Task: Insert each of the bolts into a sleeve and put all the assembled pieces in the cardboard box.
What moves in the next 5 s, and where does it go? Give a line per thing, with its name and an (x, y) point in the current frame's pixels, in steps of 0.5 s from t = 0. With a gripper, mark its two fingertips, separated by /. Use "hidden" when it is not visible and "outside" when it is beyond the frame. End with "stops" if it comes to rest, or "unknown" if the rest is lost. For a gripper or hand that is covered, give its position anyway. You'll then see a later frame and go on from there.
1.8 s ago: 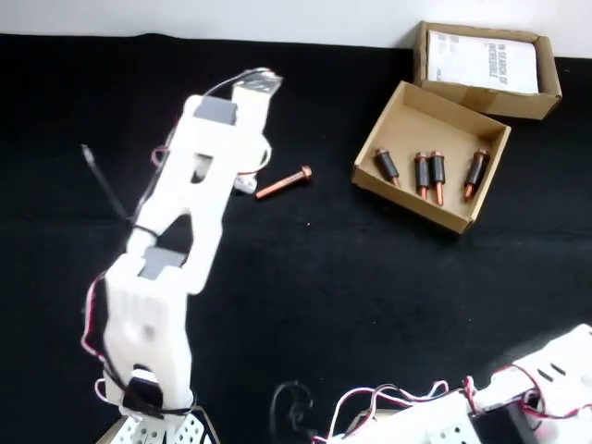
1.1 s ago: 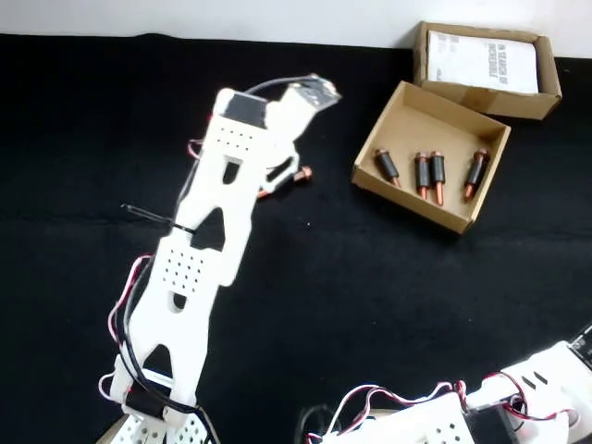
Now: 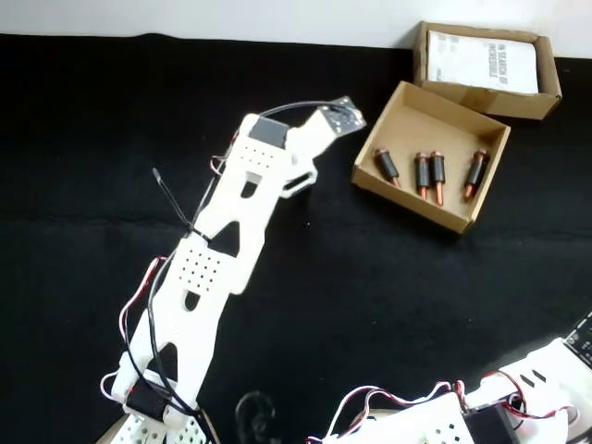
copper bolt: (285, 182) (282, 179) hidden (276, 123) (304, 115) (362, 146) (354, 162) (345, 177) (338, 190) stops
black sleeve: hidden hidden hidden (457, 260) (392, 238) (328, 245) (331, 243) (334, 240) (336, 239) stops
left gripper: (279, 166)/(301, 191) (285, 171)/(291, 180) (279, 141)/(288, 148) (273, 103)/(285, 105) (297, 88)/(311, 89) (360, 116)/(377, 123) (350, 132)/(368, 139) (340, 147)/(358, 155) (331, 161)/(350, 168) stops
right gripper: (560, 382)/(549, 367) (558, 380)/(547, 365) (515, 321)/(500, 313) (467, 258)/(447, 252) (401, 231)/(380, 230) (337, 234)/(314, 240) (339, 231)/(317, 237) (341, 227)/(320, 234) (343, 224)/(323, 231) stops

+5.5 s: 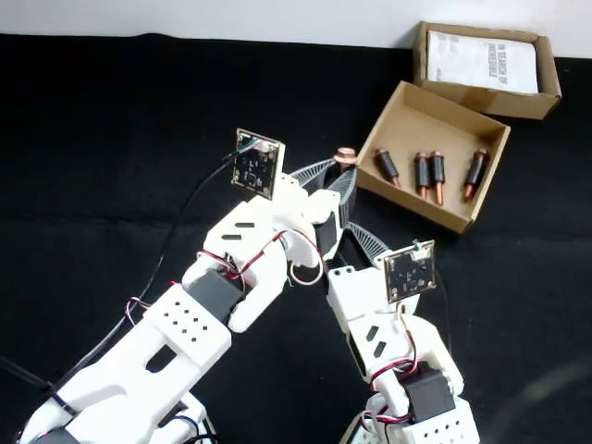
copper bolt: (343, 188) (352, 201) (360, 223) (359, 231) (370, 241) (382, 237) (421, 190) (440, 152) (445, 135) (454, 150) (452, 166)
black sleeve: (341, 238) (354, 232) (361, 233) (359, 236) (371, 241) (383, 236) (422, 188) (442, 149) (448, 130) (457, 145) (456, 160)
left gripper: (336, 161)/(354, 168) (344, 174)/(363, 185) (353, 198)/(372, 215) (352, 208)/(370, 225) (345, 222)/(383, 244) (327, 260)/(368, 290) (262, 242)/(281, 255) (218, 230)/(226, 233) (201, 228)/(207, 231) (201, 222)/(207, 225) (201, 230)/(207, 233)
right gripper: (349, 223)/(329, 230) (364, 219)/(343, 223) (373, 220)/(351, 223) (371, 225)/(348, 228) (382, 225)/(357, 226) (394, 219)/(369, 218) (433, 175)/(407, 170) (453, 144)/(431, 135) (458, 133)/(442, 122) (467, 147)/(450, 137) (469, 157)/(448, 148)

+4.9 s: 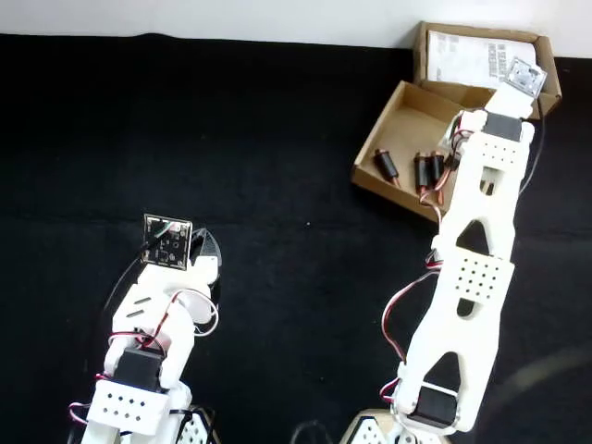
assembled bolt and sleeve: (422, 174) (412, 174) stops
assembled bolt and sleeve: (438, 176) (426, 174) stops
left gripper: (201, 229)/(207, 232) (201, 232)/(207, 234) (201, 232)/(207, 234) (201, 232)/(207, 234) (201, 232)/(207, 234) (201, 232)/(207, 234) (177, 266)/(184, 266) (154, 300)/(162, 299) (144, 314)/(153, 312) stops
right gripper: (466, 161)/(448, 152) (482, 139)/(448, 131) (523, 111)/(485, 97) (569, 78)/(523, 64) (549, 166)/(499, 151) (484, 282)/(440, 269) (464, 302)/(425, 292) (444, 322)/(410, 314) (433, 330)/(401, 323) (426, 329)/(395, 325) (419, 328)/(388, 326)

